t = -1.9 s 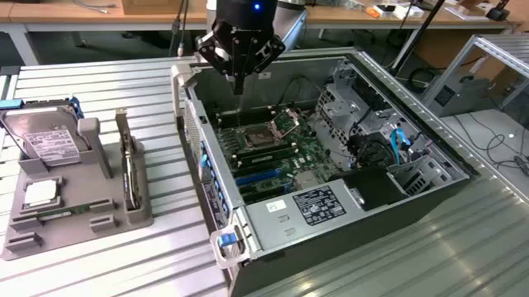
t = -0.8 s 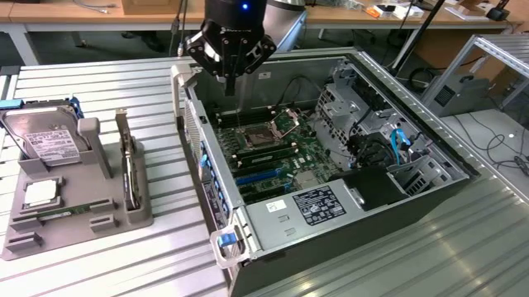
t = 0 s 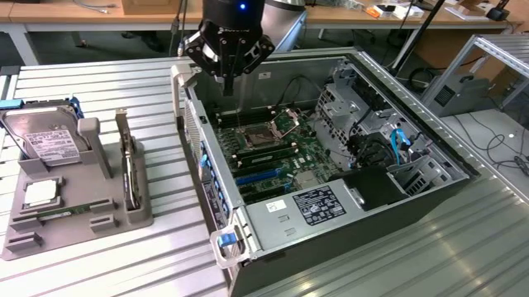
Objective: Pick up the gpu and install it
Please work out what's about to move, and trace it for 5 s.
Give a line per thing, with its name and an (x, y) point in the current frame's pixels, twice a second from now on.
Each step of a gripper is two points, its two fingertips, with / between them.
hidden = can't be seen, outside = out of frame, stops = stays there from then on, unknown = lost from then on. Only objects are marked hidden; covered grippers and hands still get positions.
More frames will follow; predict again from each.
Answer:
gripper: (227, 91)/(226, 91) (226, 92)/(226, 92) (225, 92)/(225, 92) (224, 92)/(223, 92) (221, 92)/(221, 92) (220, 92)/(219, 92) (218, 93)/(218, 93) (216, 93)/(216, 93) (214, 93)/(214, 93) (211, 93)/(211, 93) (209, 94)/(208, 94)

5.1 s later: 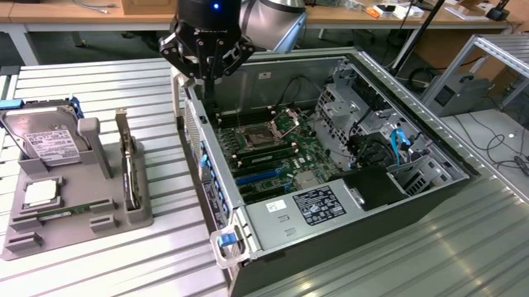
gripper: (208, 94)/(208, 94) (207, 94)/(207, 94) (207, 94)/(206, 94) (205, 94)/(205, 94) (202, 94)/(202, 94) (199, 95)/(199, 95) (197, 95)/(196, 95) (194, 95)/(194, 95) (192, 96)/(192, 96) (191, 96)/(190, 96) (187, 96)/(187, 96)

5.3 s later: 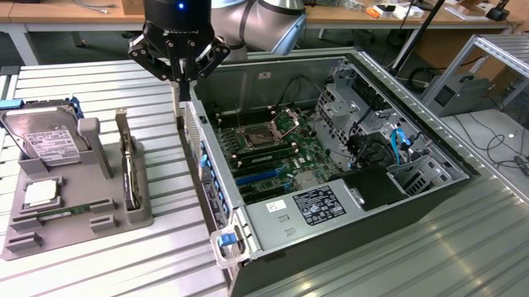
gripper: (186, 96)/(185, 96) (182, 97)/(182, 97) (179, 97)/(179, 97) (174, 98)/(174, 98) (169, 98)/(169, 98) (166, 99)/(166, 99) (163, 99)/(162, 99) (159, 99)/(158, 99) (155, 100)/(155, 100) (151, 100)/(151, 100) (149, 101)/(149, 101)

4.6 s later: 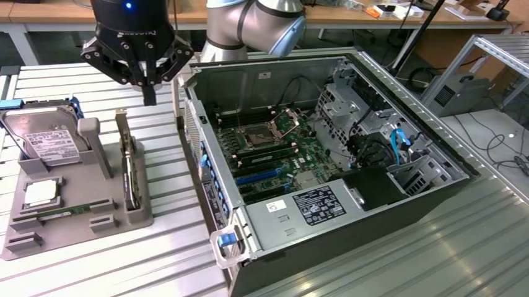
gripper: (151, 100)/(151, 100) (149, 101)/(148, 101) (146, 101)/(145, 101) (144, 101)/(143, 101) (141, 101)/(141, 102) (138, 102)/(137, 102) (134, 102)/(134, 102) (130, 103)/(130, 103) (128, 103)/(128, 103) stops

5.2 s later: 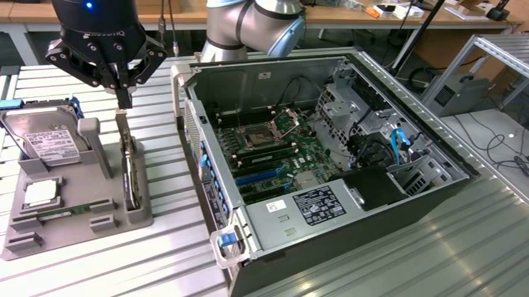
gripper: (126, 103)/(125, 103) (126, 103)/(125, 103) (130, 103)/(122, 104) (138, 102)/(113, 104) (144, 100)/(105, 103) (144, 100)/(105, 103) (144, 100)/(105, 103) (145, 103)/(106, 106) (145, 105)/(107, 108) (146, 107)/(107, 111) (146, 110)/(108, 113)

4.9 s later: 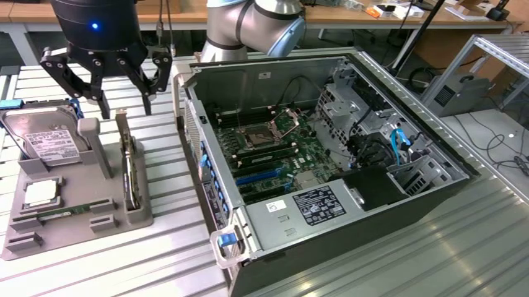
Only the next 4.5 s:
gripper: (146, 109)/(108, 113) (146, 111)/(109, 115) (147, 114)/(110, 117) (144, 118)/(114, 121) (143, 120)/(113, 124) (142, 123)/(112, 127) (142, 125)/(112, 129) stops

